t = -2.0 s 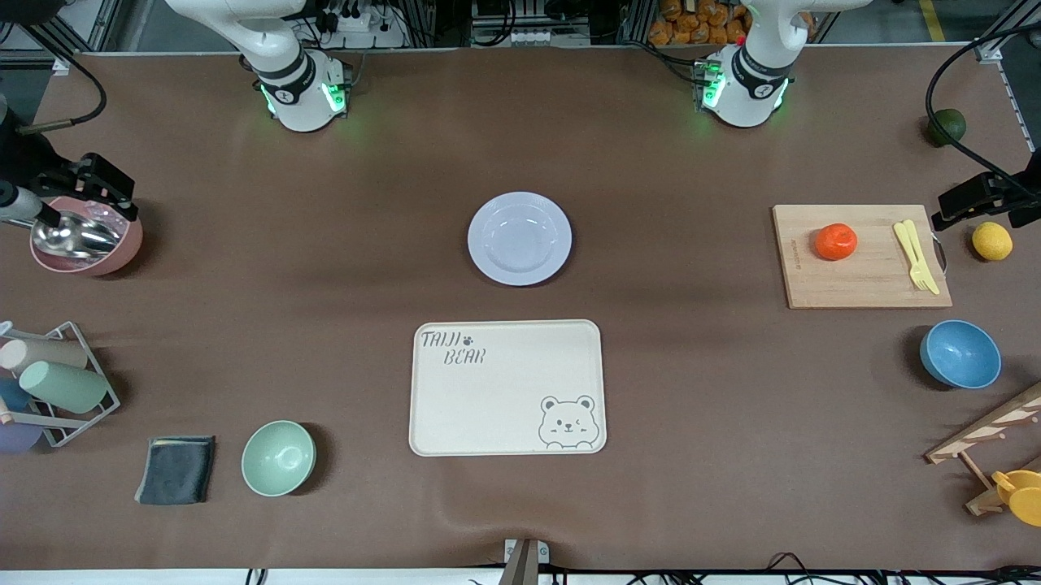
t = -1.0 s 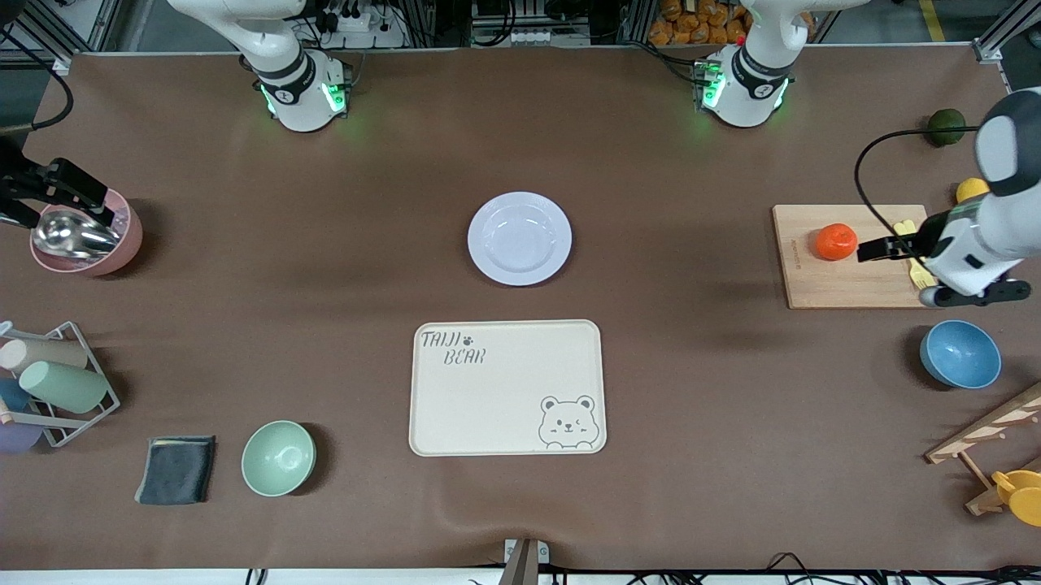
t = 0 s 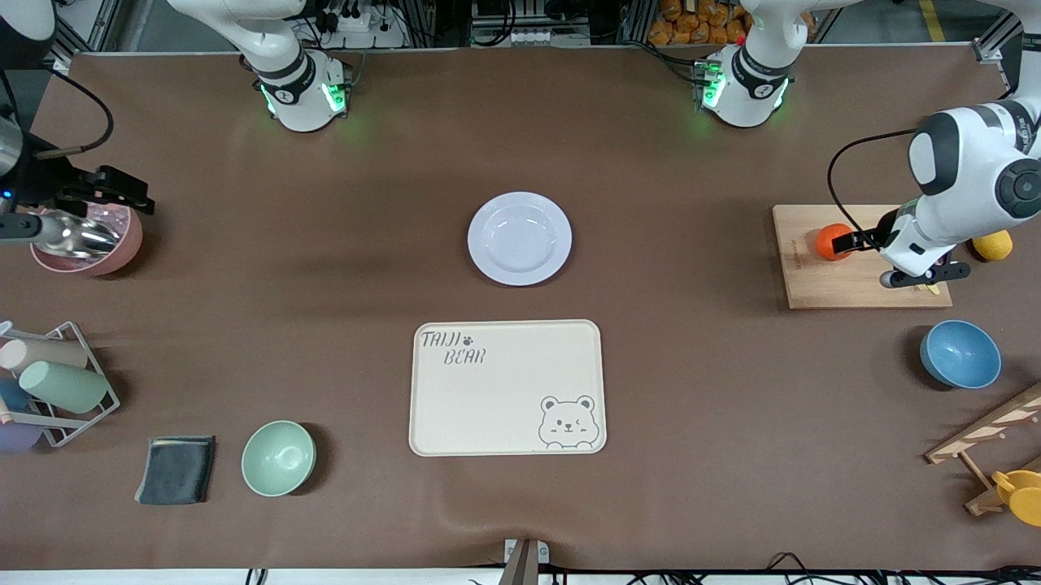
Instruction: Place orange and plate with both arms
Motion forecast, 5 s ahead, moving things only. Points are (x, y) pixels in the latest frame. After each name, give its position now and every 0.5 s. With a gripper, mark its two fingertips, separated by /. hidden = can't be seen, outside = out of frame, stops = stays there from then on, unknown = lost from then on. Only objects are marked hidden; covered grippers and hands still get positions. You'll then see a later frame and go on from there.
orange: (834, 242) (834, 242) (834, 242) (834, 242) (835, 242) (841, 240) (834, 244) (781, 267) (723, 284) (625, 265) (545, 250)
robot's left gripper: (838, 250)/(883, 243) (836, 250)/(880, 242) (834, 250)/(878, 244) (831, 252)/(873, 245) (828, 251)/(869, 244) (832, 251)/(860, 246) (832, 254)/(859, 249) (800, 293)/(828, 289) (716, 298)/(743, 288) (624, 277)/(649, 263) (531, 268)/(552, 248)
robot's right gripper: (89, 212)/(150, 210) (157, 228)/(206, 223) (213, 246)/(258, 238) (270, 260)/(308, 254) (274, 242)/(309, 235) (274, 246)/(309, 239) (267, 251)/(302, 246) (261, 256)/(294, 251) (257, 259)/(288, 254) stops

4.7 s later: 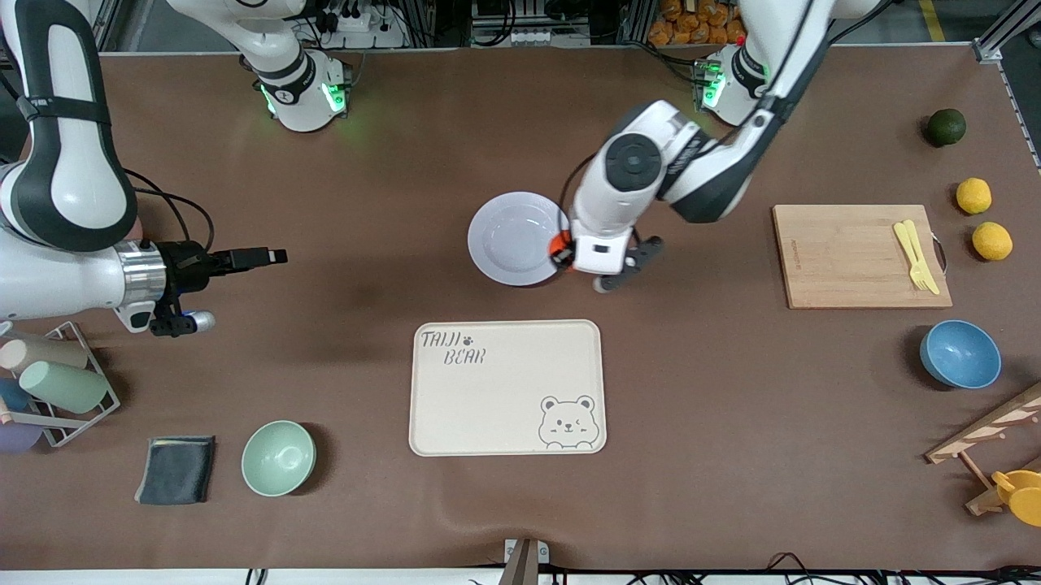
orange: (568, 250) (524, 250) (520, 241) (518, 232) stops
robot's left gripper: (566, 265)/(589, 248) (522, 265)/(540, 244) (509, 251)/(525, 231) (510, 240)/(527, 220) (515, 264)/(540, 232) (606, 315)/(640, 278) (750, 320)/(804, 298) (874, 288)/(939, 272) (911, 253)/(978, 239) (927, 239)/(990, 225) (925, 232)/(988, 218)
robot's right gripper: (254, 262)/(285, 256) (255, 261)/(285, 254) (257, 256)/(288, 248) (272, 246)/(303, 236) (286, 234)/(318, 223) (312, 233)/(343, 223) (336, 227)/(367, 218) (356, 230)/(388, 220) (393, 226)/(424, 218) (425, 238)/(456, 233) (439, 238)/(469, 232)

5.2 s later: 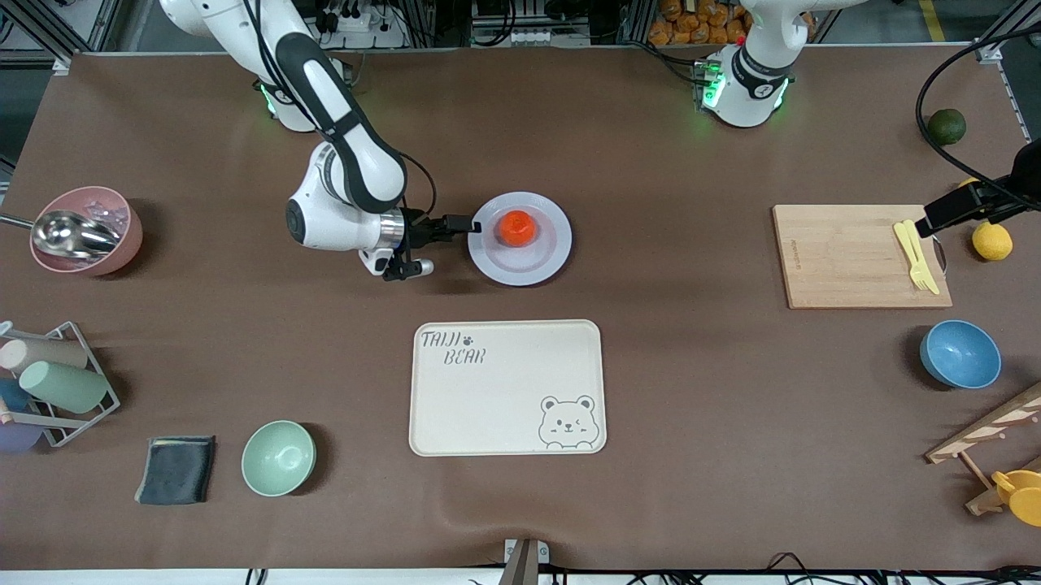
orange: (516, 228) (516, 228) (516, 228) (516, 228) (517, 228) (520, 228) (524, 229) (526, 230) (529, 232) (529, 234) (525, 249)
white round plate: (519, 239) (519, 239) (519, 239) (519, 239) (520, 239) (523, 239) (525, 239) (527, 240) (529, 242) (529, 245) (523, 260)
robot's left gripper: (922, 231)/(985, 218) (912, 231)/(976, 219) (913, 231)/(977, 219) (894, 232)/(959, 223) stops
robot's right gripper: (451, 236)/(478, 228) (456, 235)/(482, 228) (463, 236)/(487, 228) (470, 234)/(493, 227) (472, 232)/(494, 225) (478, 233)/(495, 228) (490, 232)/(492, 231) (490, 231)/(492, 231) (492, 233)/(494, 232) (494, 232)/(496, 231) (484, 248)/(486, 247)

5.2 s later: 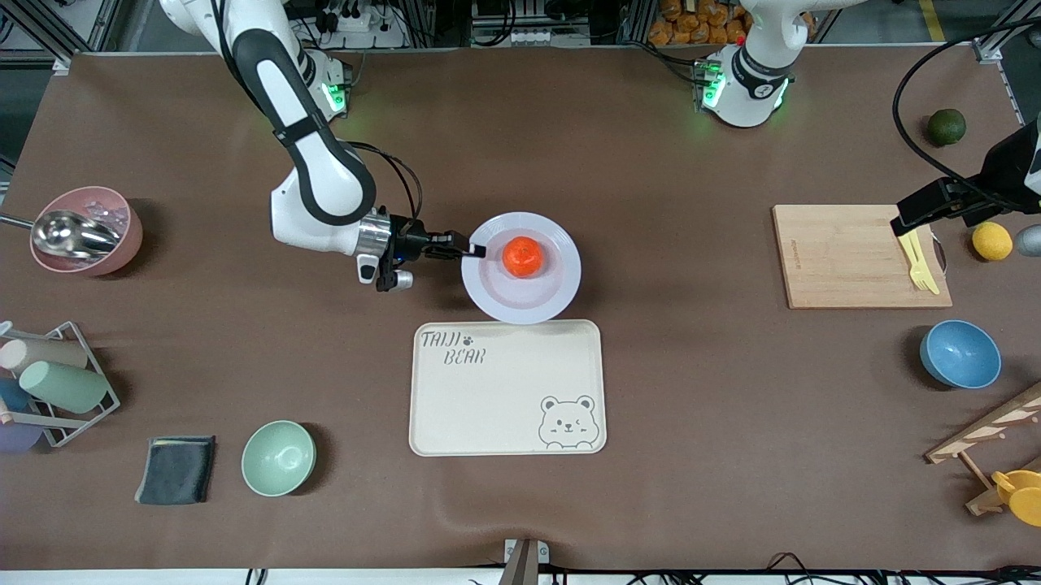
orange: (522, 257) (524, 277) (515, 321) (512, 342) (511, 354) (511, 366) stops
white round plate: (520, 268) (520, 290) (513, 334) (510, 355) (510, 366) (509, 377) stops
robot's right gripper: (484, 253)/(486, 252) (484, 271)/(486, 270) (475, 310)/(476, 310) (481, 343)/(482, 343) (476, 354)/(478, 354) (476, 361)/(478, 361) (468, 366)/(477, 364) (459, 368)/(476, 364) (456, 369)/(474, 364) (431, 364)/(452, 357) (371, 356)/(397, 343)

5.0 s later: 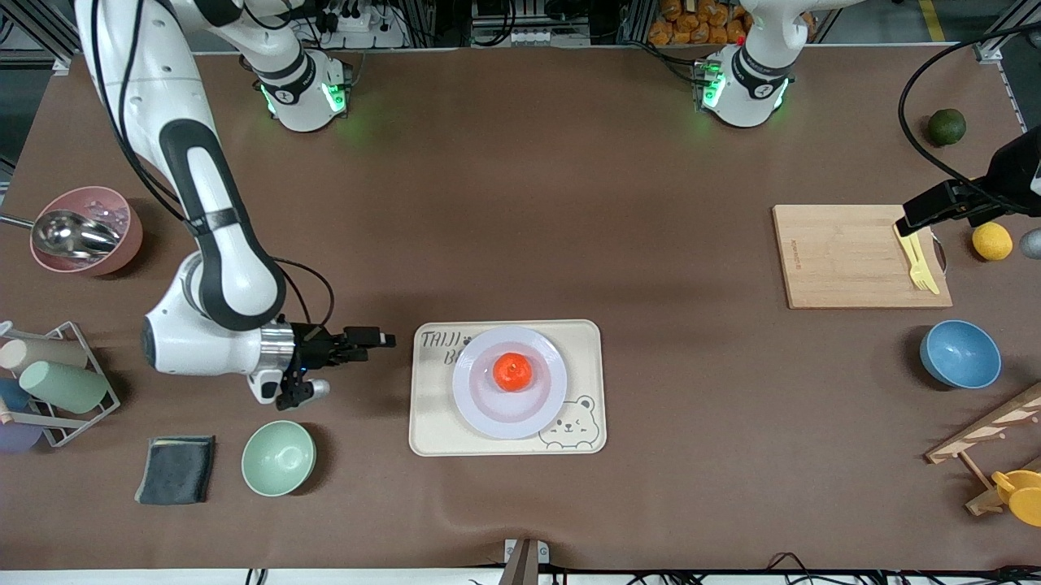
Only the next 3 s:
robot's right gripper: (366, 355)/(392, 341) (233, 336)/(274, 313) (117, 267)/(176, 256) (62, 237)/(120, 241) (47, 186)/(111, 195) (58, 188)/(127, 185) (50, 191)/(120, 188)

